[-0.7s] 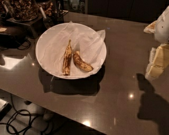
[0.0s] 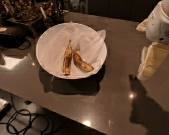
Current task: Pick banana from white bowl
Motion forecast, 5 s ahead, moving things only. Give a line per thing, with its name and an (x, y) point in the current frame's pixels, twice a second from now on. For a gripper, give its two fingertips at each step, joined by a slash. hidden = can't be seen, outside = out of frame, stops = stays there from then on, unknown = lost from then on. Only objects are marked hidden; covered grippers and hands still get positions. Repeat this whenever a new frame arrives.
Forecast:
robot gripper: (142, 79)/(137, 29) (139, 79)/(134, 29) (127, 79)/(122, 29) (116, 79)/(111, 28) (116, 78)/(112, 27) (103, 72)/(102, 29) (95, 68)/(96, 31) (89, 65)/(92, 32) (84, 62)/(87, 32) (80, 64)/(85, 36) (79, 66)/(84, 38)

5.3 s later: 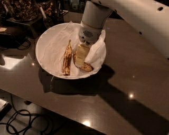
curved spotted banana: (82, 63) (82, 63) (82, 63) (82, 63) (81, 63) (82, 62) (86, 57) (86, 56) (86, 55) (88, 56) (86, 57)
robot gripper: (78, 66)/(84, 40) (79, 67)/(85, 42) (79, 68)/(85, 45) (79, 69)/(84, 48) (79, 69)/(84, 55) (81, 68)/(84, 59) (85, 64)/(88, 56) (85, 62)/(88, 54) (86, 62)/(89, 53) (88, 65)/(91, 55) (86, 66)/(89, 56)

